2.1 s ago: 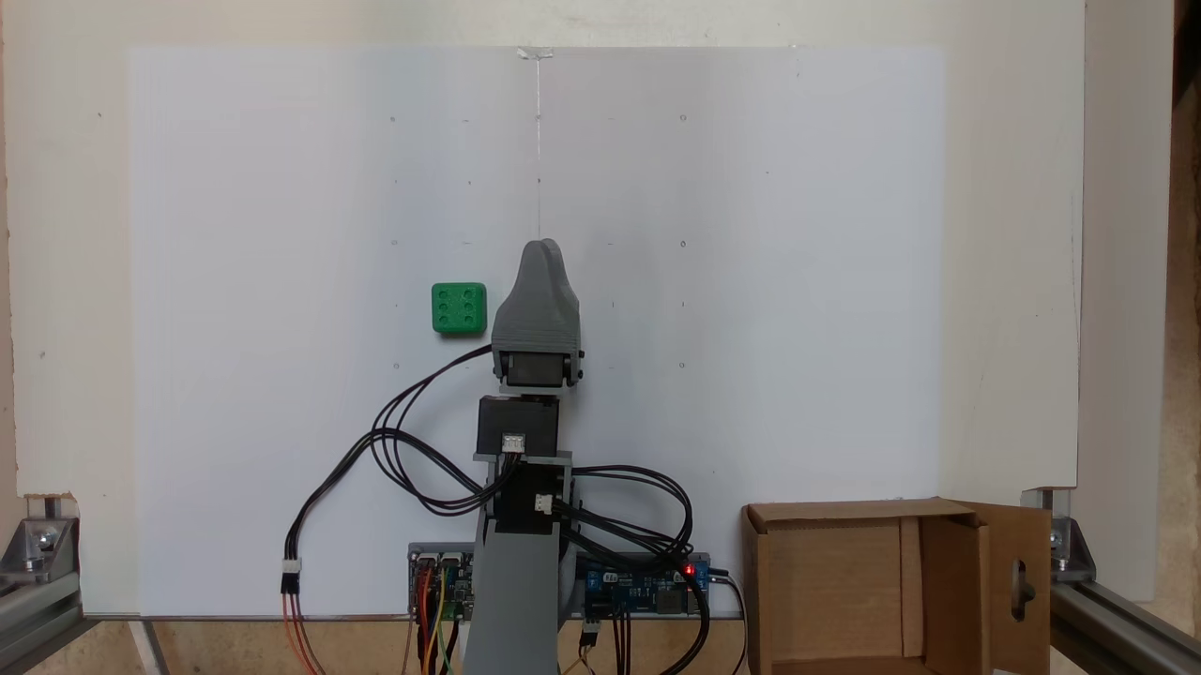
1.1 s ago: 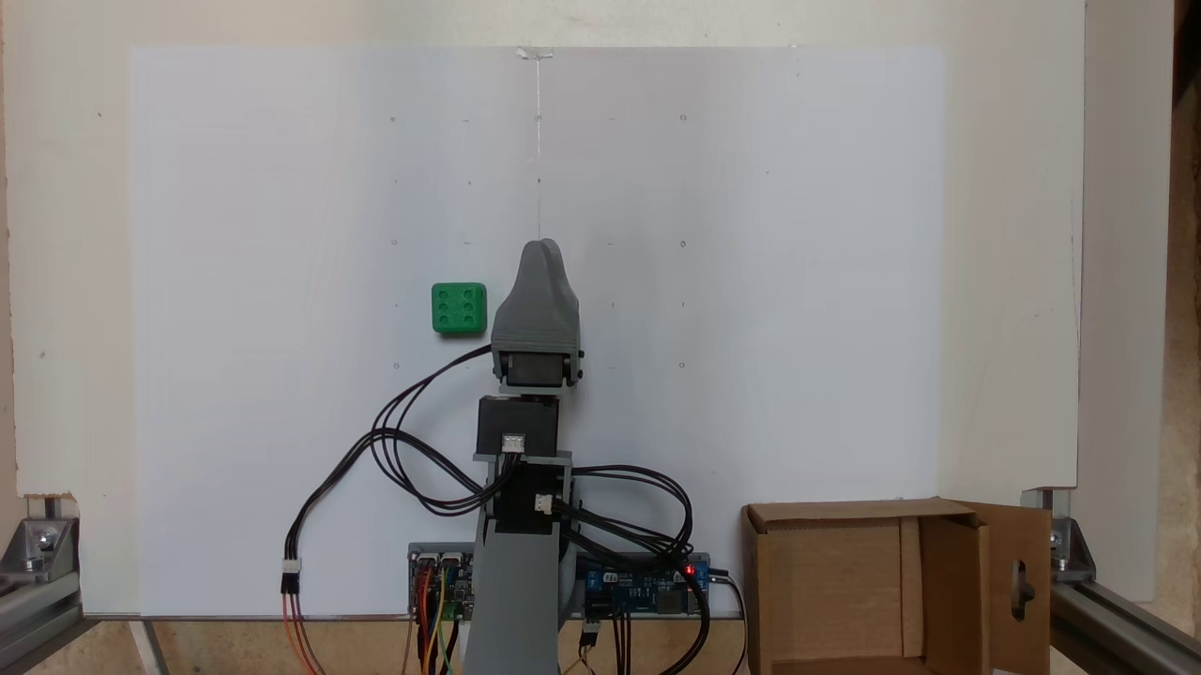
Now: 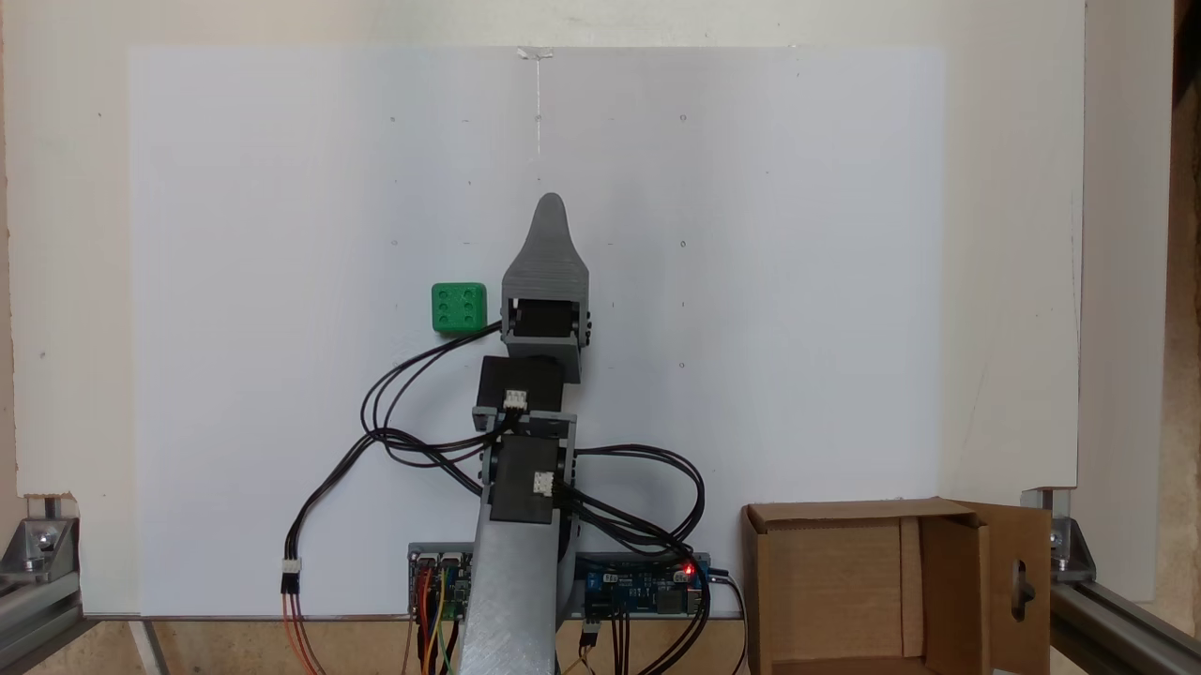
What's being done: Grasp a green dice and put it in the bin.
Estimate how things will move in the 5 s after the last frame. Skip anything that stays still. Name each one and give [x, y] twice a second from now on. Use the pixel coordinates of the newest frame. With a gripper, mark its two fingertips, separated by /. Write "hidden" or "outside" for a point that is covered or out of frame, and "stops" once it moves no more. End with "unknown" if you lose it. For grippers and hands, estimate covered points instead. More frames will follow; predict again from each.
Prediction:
grey robot gripper: [550, 193]/[552, 204] [544, 249]/[546, 264] [529, 302]/[529, 319] [462, 253]/[463, 315] [445, 238]/[447, 328] [449, 237]/[449, 333] [454, 243]/[451, 336] [461, 248]/[454, 340] stops

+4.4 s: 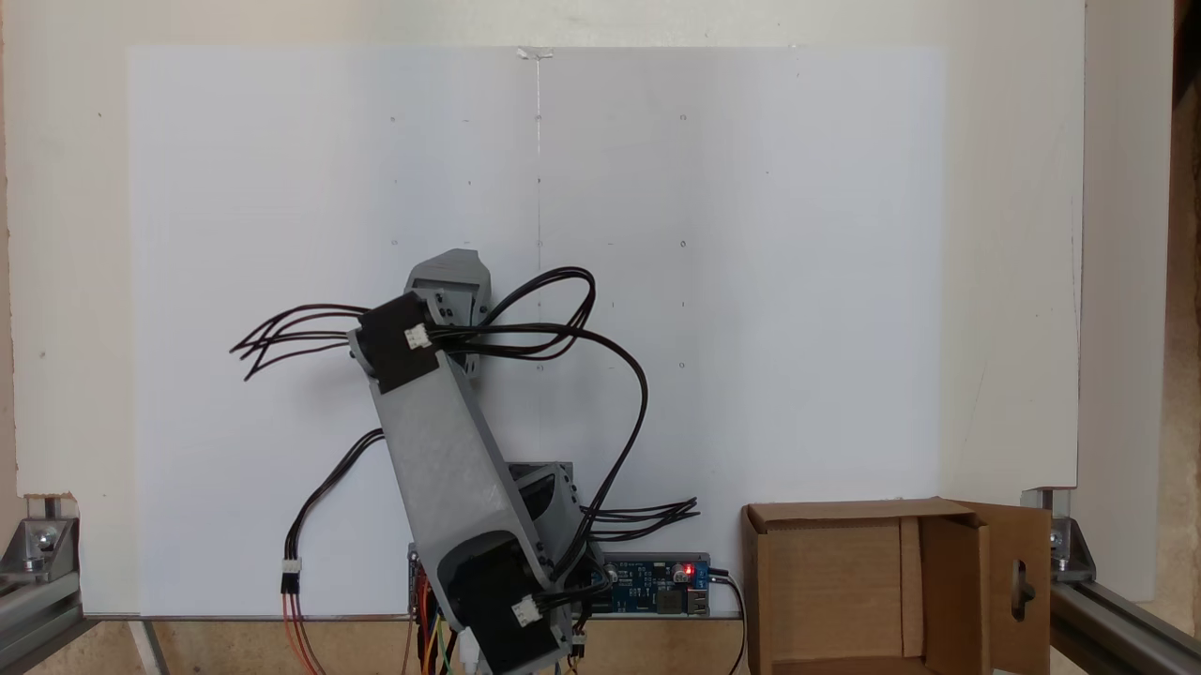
green dice: hidden hidden hidden hidden hidden hidden hidden hidden [784, 480] [864, 576] [872, 596]
grey robot gripper: [467, 251]/[454, 345] [468, 250]/[455, 345] [469, 250]/[456, 345] [470, 258]/[456, 344] [466, 280]/[456, 340] [465, 286]/[456, 339] [462, 249]/[452, 303] [609, 293]/[582, 340] [785, 437]/[737, 468] [893, 584]/[839, 595] [918, 602]/[852, 611]

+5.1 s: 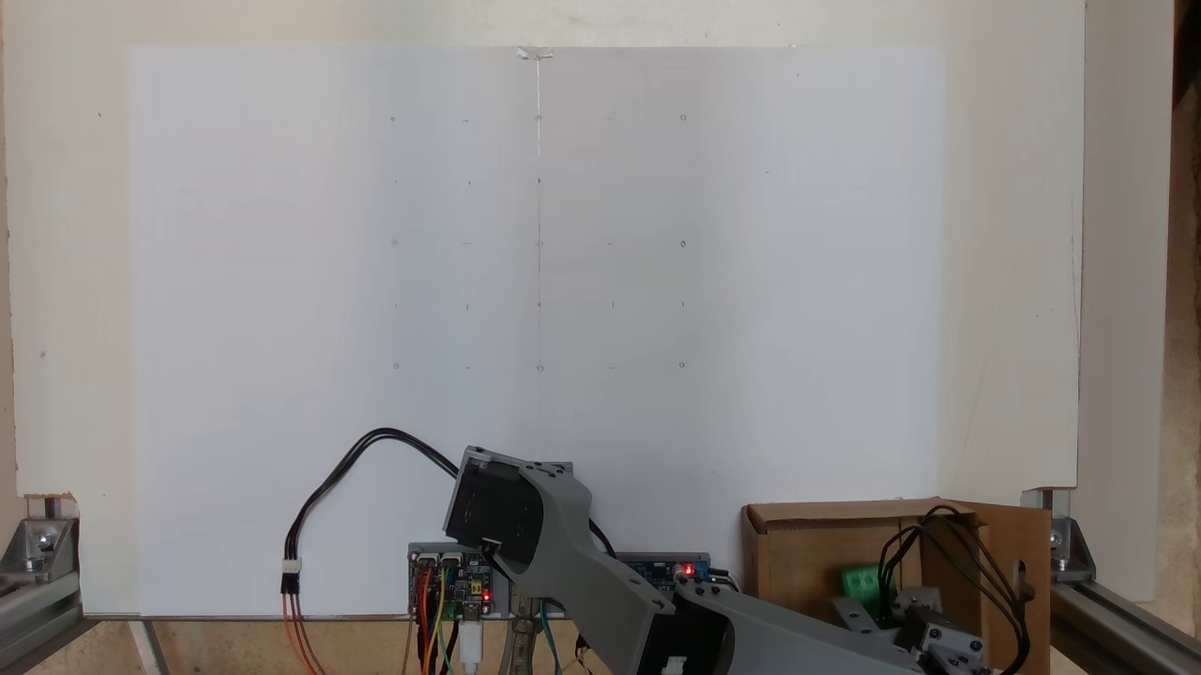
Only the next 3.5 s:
grey robot gripper: [919, 600]/[850, 609] [787, 435]/[744, 447] [655, 270]/[638, 285] [570, 176]/[569, 192] [555, 190]/[555, 203] [540, 204]/[541, 213] [533, 223]/[541, 223] [529, 243]/[543, 232]

